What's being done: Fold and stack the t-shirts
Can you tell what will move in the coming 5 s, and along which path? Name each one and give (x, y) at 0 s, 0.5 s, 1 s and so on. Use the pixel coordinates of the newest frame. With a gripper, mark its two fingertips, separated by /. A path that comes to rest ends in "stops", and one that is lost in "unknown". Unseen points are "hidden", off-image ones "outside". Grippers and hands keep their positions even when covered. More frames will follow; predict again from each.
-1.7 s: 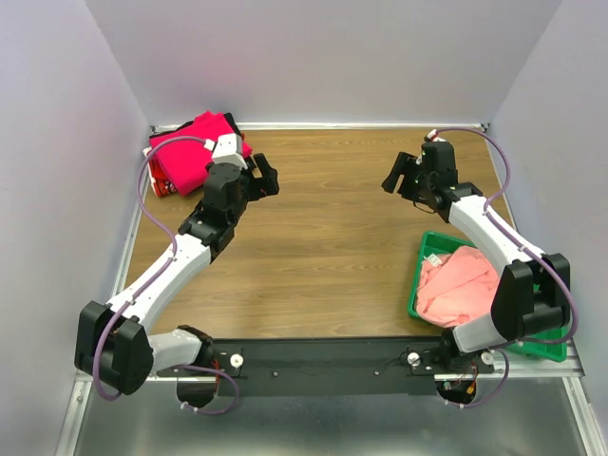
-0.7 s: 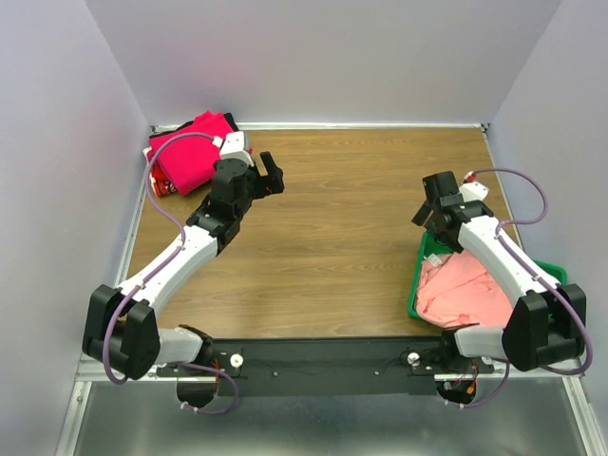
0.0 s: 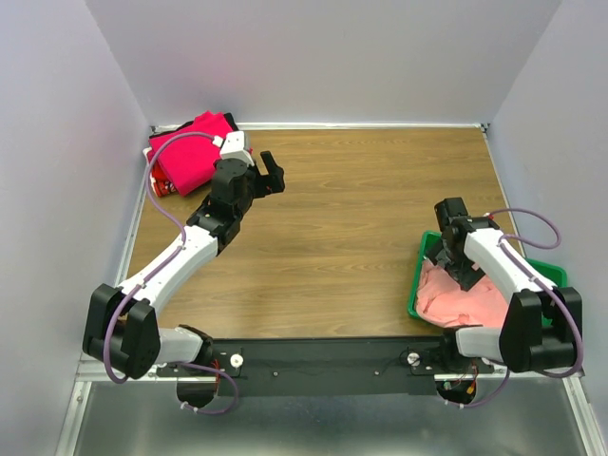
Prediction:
salmon pink t-shirt: (464, 291) (464, 282) (465, 240) (396, 153) (343, 155) (310, 211) (310, 211) (310, 211) (310, 210) (320, 206) (341, 200)
robot's left gripper: (251, 174)/(281, 170) (252, 176)/(282, 172) (252, 176)/(282, 172) (247, 175)/(277, 170) (230, 177)/(261, 169) (227, 195)/(258, 185) (213, 221)/(239, 207) (218, 217)/(244, 204) (215, 209)/(241, 197) (220, 220)/(244, 209) (223, 222)/(246, 211)
robot's right gripper: (439, 265)/(463, 287) (446, 276)/(446, 276) (479, 164)/(479, 164) (416, 64)/(416, 64) (371, 45)/(371, 45) (349, 178)/(375, 183) (303, 210)/(325, 206) (275, 234)/(295, 225) (277, 235)/(281, 233) (298, 212)/(298, 212) (384, 195)/(384, 195)

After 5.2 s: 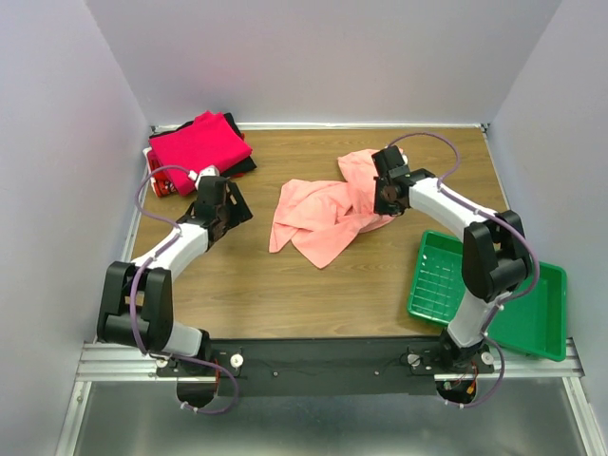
salmon pink t-shirt: (336, 207) (336, 207) (336, 207) (336, 207) (336, 207) (321, 206) (299, 208) (290, 206) (298, 202) (296, 210) (295, 217)
robot's left gripper: (226, 222)/(248, 211) (252, 229)/(268, 225) (260, 242)/(272, 240) (265, 244)/(276, 243) (278, 241)/(278, 241) (214, 192)/(214, 192) (162, 177)/(162, 177) (172, 188)/(172, 188) (167, 191)/(167, 191) (182, 200)/(182, 200) (185, 201)/(185, 201)
robot's right gripper: (382, 212)/(382, 212) (382, 215)/(382, 215) (383, 220)/(383, 220) (383, 221)/(383, 221) (382, 220)/(382, 220) (386, 199)/(386, 199) (419, 153)/(419, 153) (419, 149)/(419, 149) (430, 137)/(430, 137) (377, 175)/(398, 177) (385, 211)/(397, 213)

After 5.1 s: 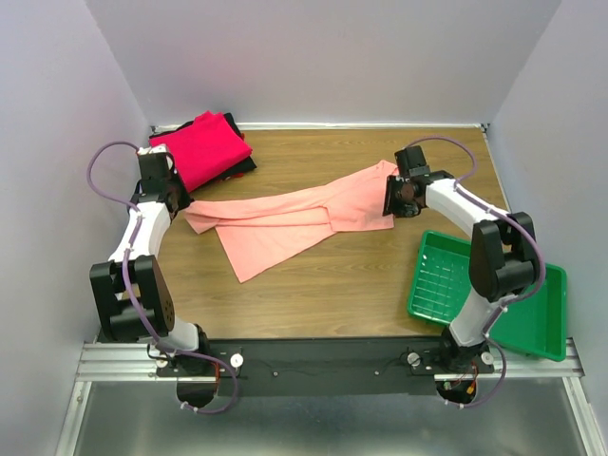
salmon pink t-shirt: (295, 217) (295, 217) (295, 217) (292, 200) (305, 127) (295, 120) (306, 175) (316, 119) (289, 111) (317, 174) (317, 233)
robot's left gripper: (185, 200)/(185, 200) (184, 200)/(184, 200) (184, 200)/(184, 200) (175, 161)/(175, 161) (131, 66)/(131, 66) (60, 47)/(60, 47) (149, 61)/(149, 61) (155, 66)/(155, 66) (59, 58)/(59, 58) (112, 63)/(112, 63) (192, 163)/(213, 155)
robot's right gripper: (385, 214)/(396, 215) (384, 223)/(394, 224) (389, 224)/(389, 224) (403, 139)/(403, 139) (465, 26)/(465, 26) outside (470, 7)/(470, 7) (468, 13)/(468, 13) outside outside (371, 113)/(397, 115)

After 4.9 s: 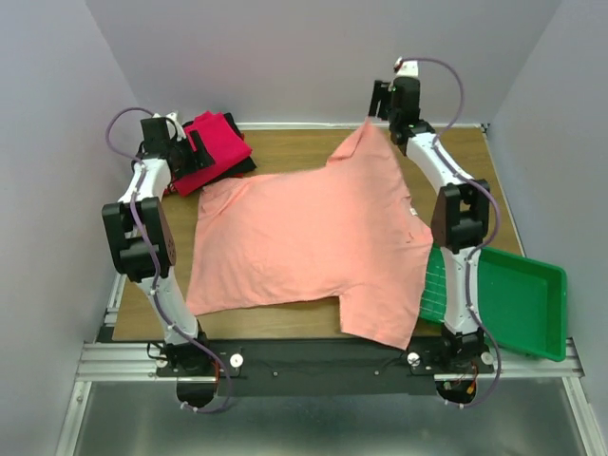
salmon pink t-shirt: (318, 234) (306, 231) (304, 230) (305, 228) (312, 217) stops
robot's left gripper: (194, 167)/(213, 160) (194, 163)/(219, 156) (220, 211)/(243, 204) (225, 217)/(247, 210) (232, 199)/(253, 192) (227, 195)/(251, 188) (183, 255)/(202, 234) (177, 279)/(189, 259) (179, 275)/(187, 262) (184, 265)/(185, 263) (182, 252)/(182, 252)
robot's right gripper: (375, 98)/(398, 100) (371, 122)/(399, 124) (357, 167)/(380, 170) (356, 178)/(379, 182) (363, 164)/(387, 169) (365, 159)/(389, 163) (371, 158)/(396, 162) (375, 161)/(401, 166) (376, 157)/(402, 163) (374, 166)/(400, 172) (352, 217)/(376, 219)

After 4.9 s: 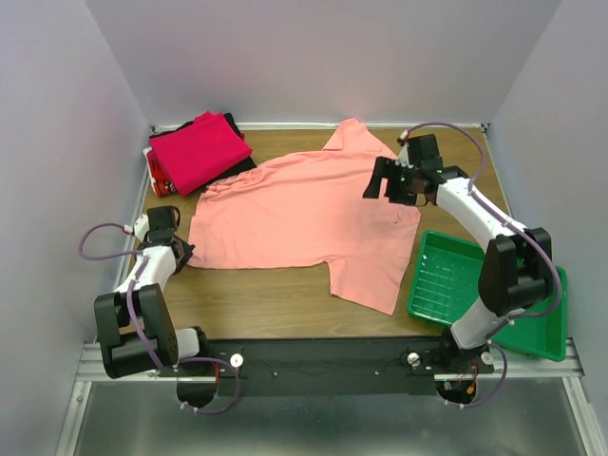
salmon pink t-shirt: (313, 214) (307, 215) (307, 215) (307, 215) (307, 215) (309, 218) (310, 226) (309, 221) (309, 212) (310, 204) (310, 201)
robot's left gripper: (185, 258)/(185, 258) (172, 246)/(172, 246) (174, 243)/(174, 243) (175, 243)/(175, 243) (175, 244)/(175, 244) (176, 252)/(176, 252) (176, 260)/(176, 260) (178, 250)/(178, 250) (179, 225)/(179, 225) (182, 214)/(182, 214) (185, 212)/(185, 212)
robot's right gripper: (365, 195)/(388, 199) (365, 256)/(389, 258) (373, 297)/(391, 297) (372, 318)/(386, 319) (373, 315)/(376, 316) (382, 314)/(382, 314) (394, 320)/(394, 320) (377, 277)/(377, 277) (385, 224)/(385, 224) (389, 193)/(389, 193) (394, 193)/(394, 193)

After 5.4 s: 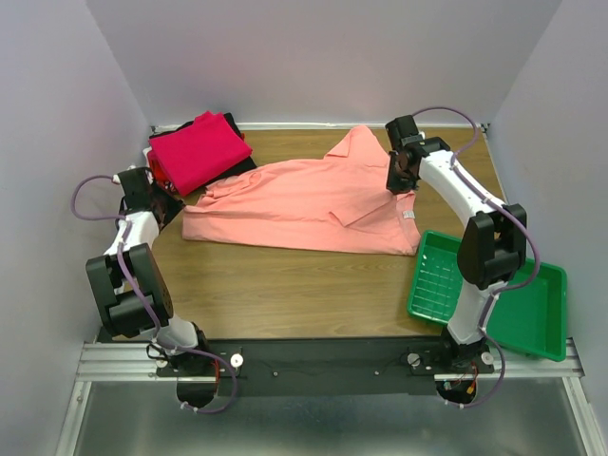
salmon pink t-shirt: (311, 200) (311, 200) (311, 200) (311, 200) (311, 200) (311, 200) (311, 200) (311, 200) (310, 201) (308, 209) (306, 219)
robot's left gripper: (183, 204)/(183, 204) (182, 216)/(195, 202) (194, 204)/(216, 190) (221, 214)/(243, 203) (224, 219)/(245, 209) (224, 219)/(245, 209) (224, 219)/(245, 209) (224, 219)/(245, 209) (225, 222)/(246, 212) (224, 231)/(245, 221) (216, 251)/(238, 237)
robot's right gripper: (397, 192)/(397, 192) (387, 191)/(405, 193) (361, 195)/(382, 197) (344, 215)/(358, 215) (341, 225)/(353, 225) (344, 216)/(346, 216) (337, 203)/(339, 203) (324, 189)/(347, 186) (339, 211)/(364, 210) (343, 224)/(368, 223) (347, 244)/(372, 244)

